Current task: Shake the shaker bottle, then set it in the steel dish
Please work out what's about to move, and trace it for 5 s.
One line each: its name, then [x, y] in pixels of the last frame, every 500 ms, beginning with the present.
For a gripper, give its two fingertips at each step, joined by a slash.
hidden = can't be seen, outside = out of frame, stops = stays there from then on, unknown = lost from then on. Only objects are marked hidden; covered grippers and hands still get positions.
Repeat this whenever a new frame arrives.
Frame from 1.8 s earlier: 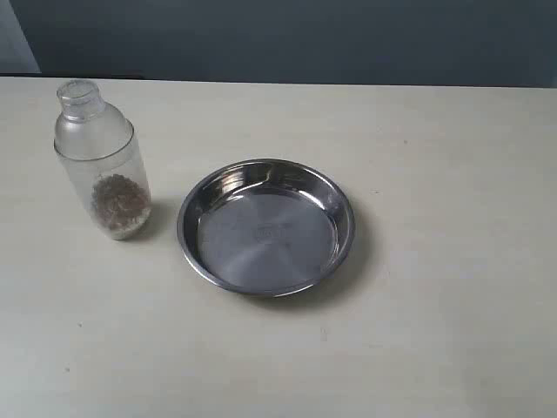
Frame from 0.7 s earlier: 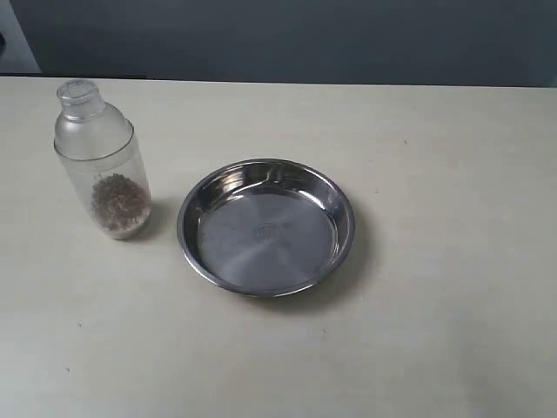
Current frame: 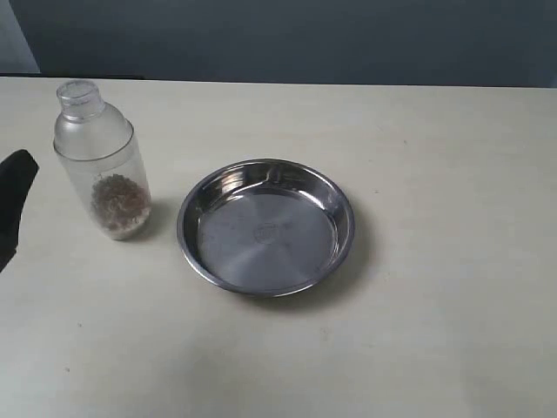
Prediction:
clear plastic shaker bottle: [102, 160] [104, 156] [105, 153] [107, 149] [117, 138] [120, 133] [118, 129] [115, 125] [123, 125] [130, 125] [130, 125]
robot's left gripper: outside/[26, 152] [11, 171]/[86, 188] [81, 183]/[141, 197] [86, 168]/[146, 181] [97, 158]/[155, 170] [101, 147]/[158, 162] [100, 149]/[158, 162] [100, 149]/[157, 162] [106, 150]/[162, 164] [102, 151]/[167, 163] [105, 126]/[171, 139]

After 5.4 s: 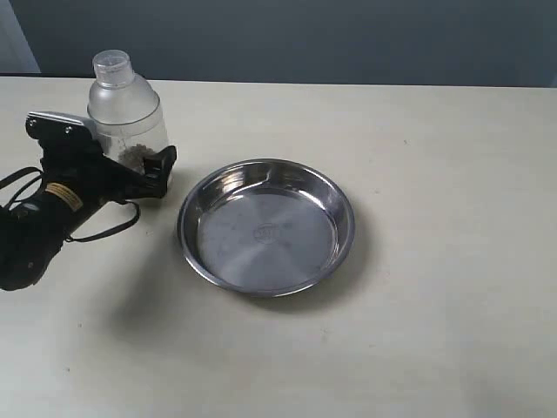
clear plastic shaker bottle: [130, 125] [130, 125] [133, 125] [140, 127] [143, 127] [140, 125] [137, 115] [131, 87] [94, 65] [74, 49] [118, 57]
robot's left gripper: [111, 137]/[175, 150] [121, 148]/[175, 161] [132, 150]/[183, 166] [134, 151]/[185, 165] [134, 136]/[186, 151] [130, 135]/[183, 149] [129, 136]/[180, 142] [127, 96]/[182, 109] [105, 90]/[168, 128] [91, 71]/[155, 109] [205, 128]/[248, 171]

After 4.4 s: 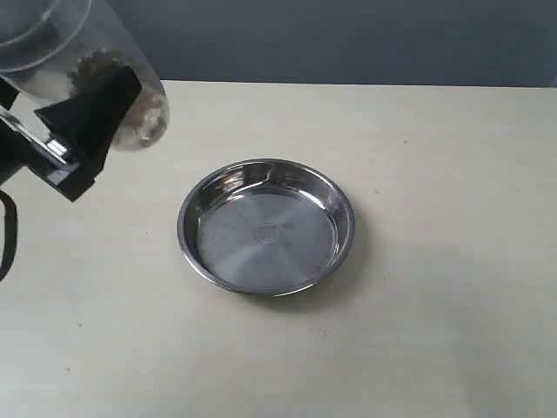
clear plastic shaker bottle: [65, 48] [109, 55] [152, 62] [196, 70] [210, 53] [224, 56] [236, 113] [257, 78] [251, 78] [245, 78] [230, 79]
robot's left gripper: [61, 26]/[132, 69] [174, 85]/[223, 121] [214, 82]/[268, 124] [213, 71]/[270, 110] [240, 93]/[290, 131] [219, 104]/[274, 141] [236, 100]/[290, 137] [238, 40]/[300, 75] [228, 103]/[285, 137] [220, 156]/[272, 190] [234, 85]/[294, 106]

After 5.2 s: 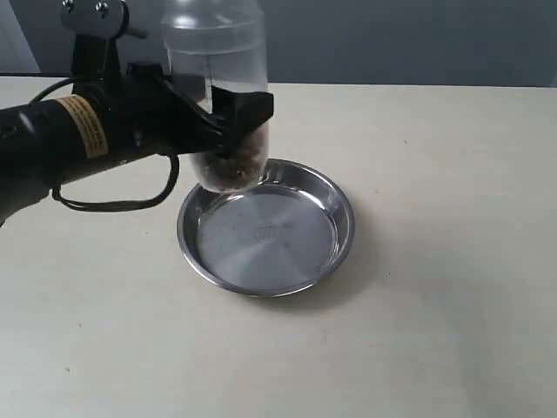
clear plastic shaker bottle: [219, 80] [221, 89] [191, 94] [172, 84] [162, 77] [191, 81] [207, 71] [209, 64] [226, 88] [227, 42] [232, 82]
robot's left gripper: [210, 86]/[273, 100] [193, 91]/[256, 119] [159, 94]/[226, 108] [171, 95]/[239, 105] [181, 92]/[247, 95] [203, 97]/[272, 111] outside/[244, 9] outside [213, 47]/[282, 75] [218, 105]/[280, 139] [221, 126]/[280, 162]

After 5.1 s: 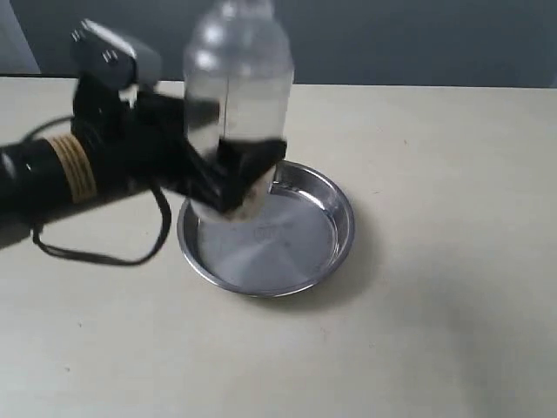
clear plastic shaker bottle: [238, 110] [228, 74] [236, 125] [240, 123] [235, 70] [230, 24] [241, 16] [252, 14] [256, 74] [258, 105] [264, 41]
robot's left gripper: [226, 100]/[287, 138] [222, 61]/[288, 95] [225, 126]/[284, 159] [239, 131]/[296, 164] [240, 73]/[303, 103] [218, 148]/[276, 179] [227, 105]/[289, 136] [240, 160]/[297, 186] [246, 64]/[312, 99] outside/[318, 28] outside

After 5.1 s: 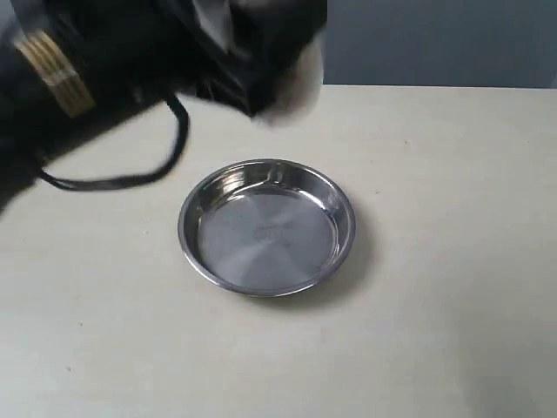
clear plastic shaker bottle: [265, 26] [254, 89] [246, 131] [248, 140] [251, 159] [252, 163] [254, 167] [262, 165] [269, 172] [273, 173] [266, 177]
robot's left gripper: [250, 13]/[326, 45] [248, 99]/[313, 125] [238, 142]/[297, 161] [238, 147]/[297, 165] [237, 159]/[294, 178] [239, 160]/[295, 181] [239, 168]/[294, 189] [251, 162]/[306, 189] [255, 159]/[312, 187] [258, 160]/[314, 189] [242, 185]/[296, 219]

